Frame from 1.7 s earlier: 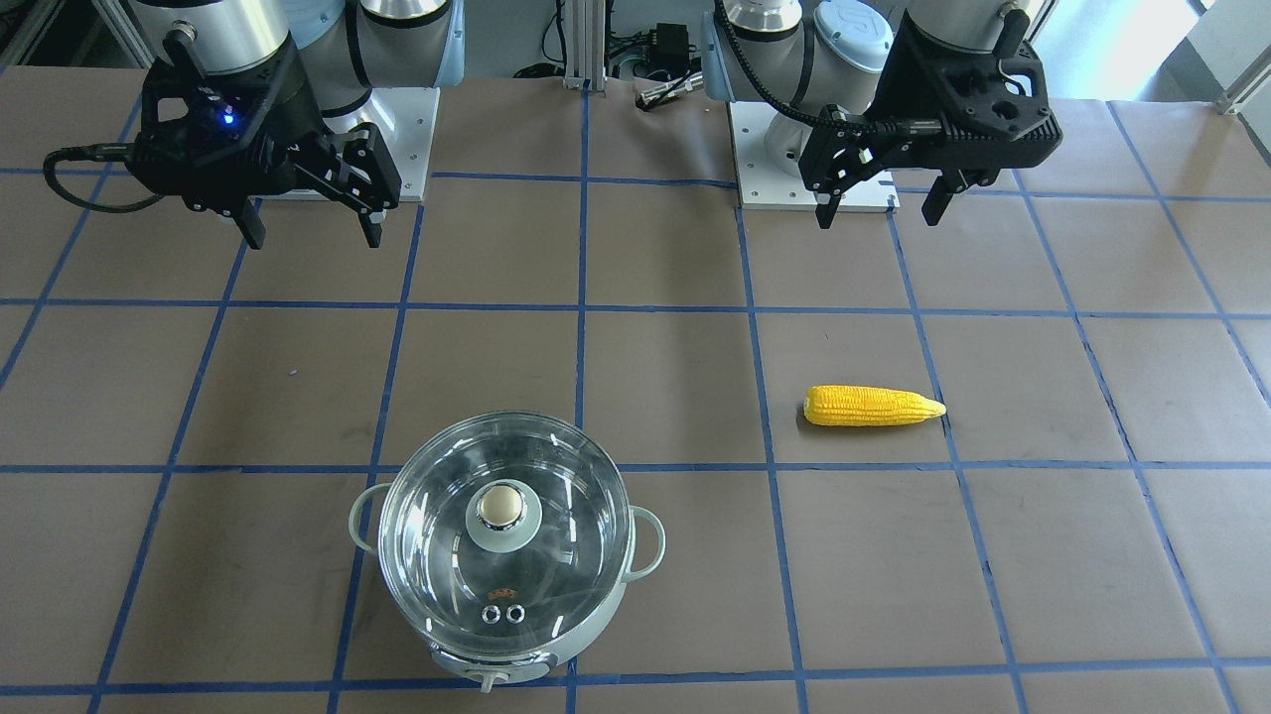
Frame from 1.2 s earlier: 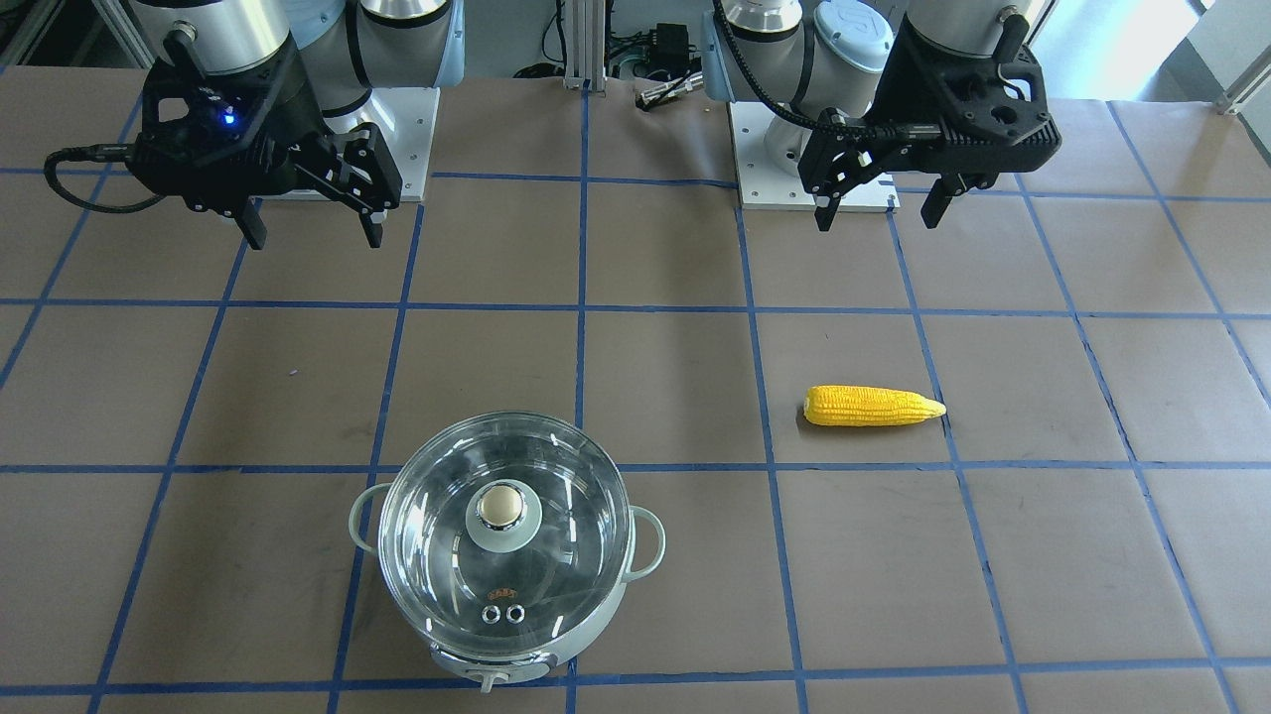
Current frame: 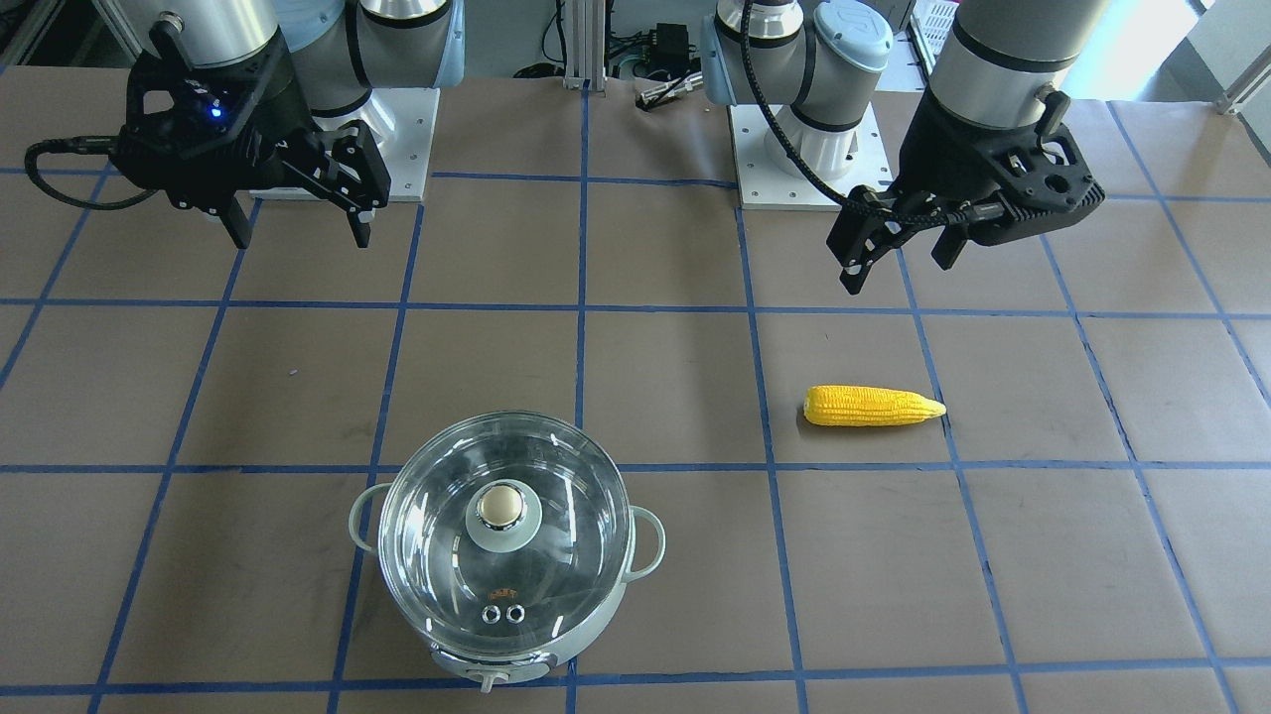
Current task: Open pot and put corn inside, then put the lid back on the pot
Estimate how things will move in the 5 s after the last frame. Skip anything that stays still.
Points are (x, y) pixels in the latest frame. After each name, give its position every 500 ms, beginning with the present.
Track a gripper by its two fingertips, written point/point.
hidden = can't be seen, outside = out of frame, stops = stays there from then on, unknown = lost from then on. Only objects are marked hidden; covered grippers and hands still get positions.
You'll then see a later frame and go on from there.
glass pot lid with knob: (504, 526) (504, 526) (504, 526) (504, 526) (504, 526) (504, 526) (504, 526) (504, 526) (495, 513) (458, 466) (421, 419)
robot's left gripper: (936, 265)/(848, 284) (936, 274)/(881, 321) (954, 285)/(928, 348) (970, 315)/(967, 385) (965, 330)/(965, 400) (921, 326)/(924, 396) (873, 326)/(879, 392) (878, 367)/(890, 431) (866, 375)/(878, 436) (863, 375)/(874, 437) (862, 386)/(872, 433)
robot's right gripper: (363, 249)/(253, 248) (354, 242)/(242, 239) (356, 231)/(246, 228) (356, 252)/(246, 246) (427, 419)/(321, 405) (556, 526)/(461, 515) (557, 532)/(465, 523) (544, 531)/(461, 523) (529, 530)/(478, 526) (509, 512)/(454, 510) (425, 368)/(364, 370)

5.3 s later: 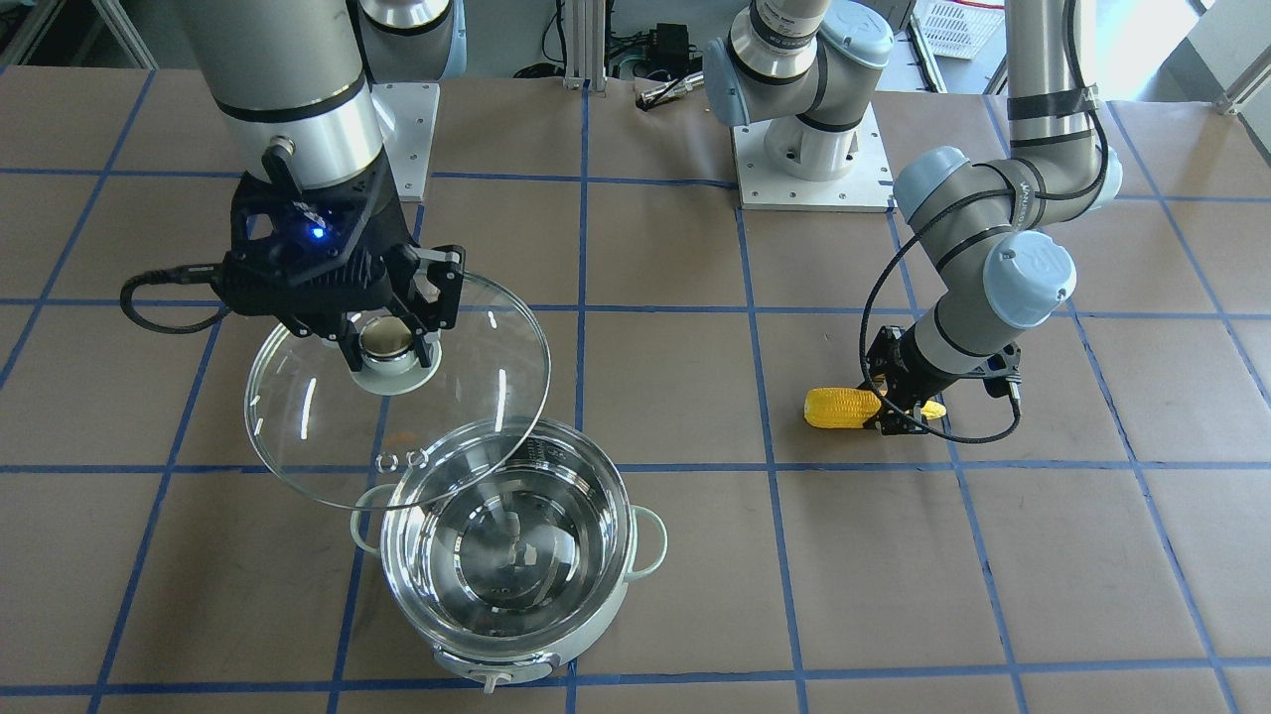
glass pot lid with knob: (397, 389) (359, 336) (321, 283) (297, 247) stops
yellow corn cob: (870, 409) (916, 419) (962, 429) (928, 454) (738, 504) (650, 533) (585, 551) (558, 536) (531, 522) (513, 513) (514, 519)
robot's left gripper: (864, 396)/(871, 424) (878, 393)/(883, 414) (968, 419)/(983, 443) (921, 434)/(936, 459) (759, 485)/(770, 513) (626, 529)/(630, 559) (542, 538)/(545, 567) (512, 519)/(515, 548) stops
robot's right gripper: (381, 293)/(319, 296) (335, 233)/(274, 233) (323, 226)/(261, 225) stops

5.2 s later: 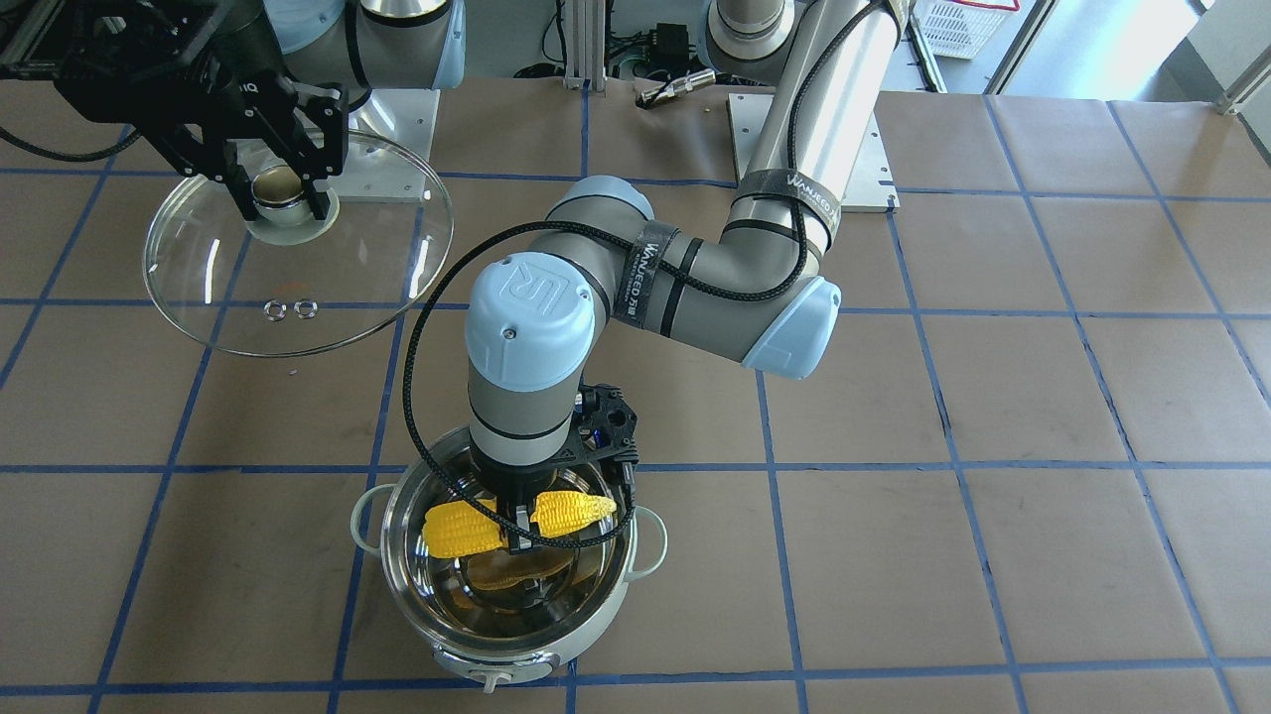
glass pot lid with knob: (298, 244) (296, 244) (295, 244) (289, 256) (279, 276) (328, 353) (401, 434) (448, 478) (494, 522) (504, 530) (504, 529)
robot's left gripper: (510, 513)/(514, 540) (511, 517)/(515, 543) (510, 508)/(518, 552) (506, 485)/(521, 566) (514, 461)/(522, 546) (684, 451)/(701, 543) (821, 379)/(822, 461) (862, 361)/(834, 432) (888, 366)/(822, 413) (924, 323)/(833, 348) (931, 305)/(836, 324)
robot's right gripper: (322, 221)/(260, 220) (321, 221)/(259, 220) (320, 221)/(258, 220) (316, 222)/(254, 220) (296, 234)/(233, 231) (364, 360)/(302, 354) (549, 480)/(494, 475) (537, 523)/(484, 518) (523, 535)/(471, 529) stops

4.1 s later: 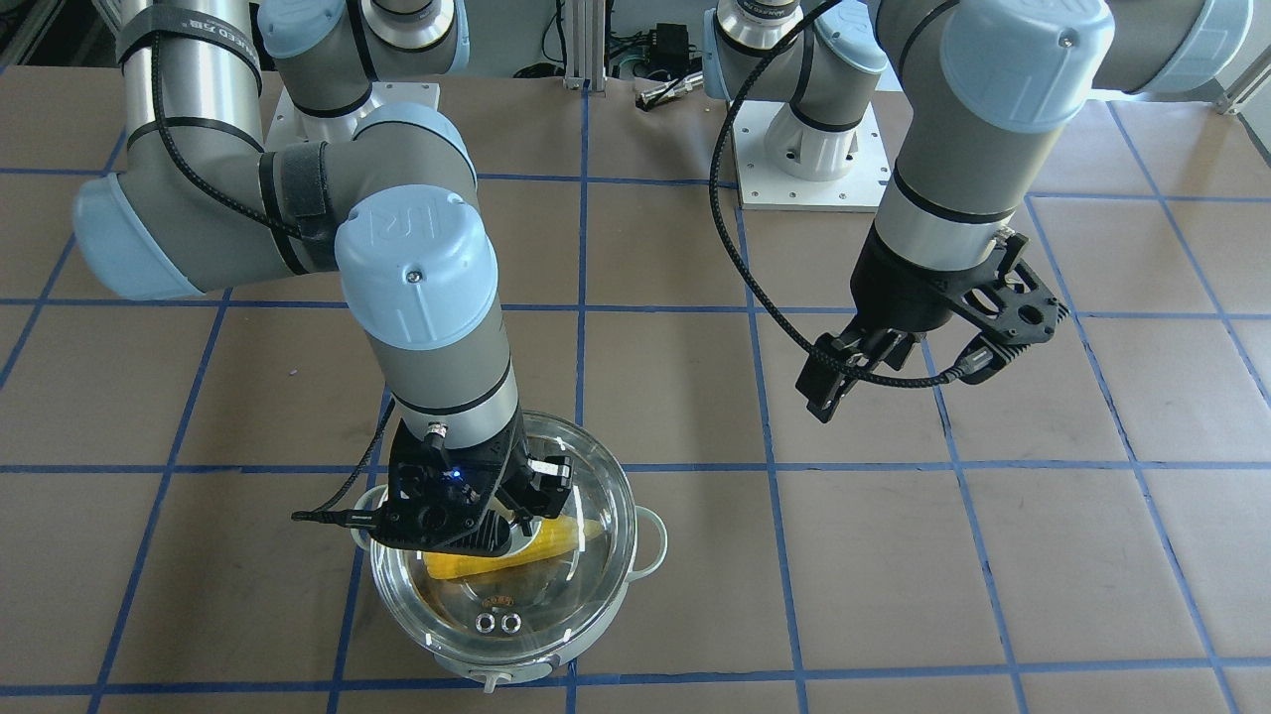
robot's left gripper: (895, 357)/(821, 397) (930, 315)/(837, 339) (930, 305)/(835, 323) (918, 306)/(819, 312) (905, 291)/(807, 293) (899, 276)/(803, 278) (883, 273)/(789, 272) stops
robot's right gripper: (523, 536)/(471, 529) (522, 533)/(472, 527) (523, 532)/(473, 526) (523, 532)/(473, 525) (522, 533)/(472, 525) (522, 537)/(473, 528) (521, 535)/(472, 527) (522, 535)/(474, 526) (540, 539)/(460, 525) (536, 498)/(440, 484) (458, 286)/(360, 269)

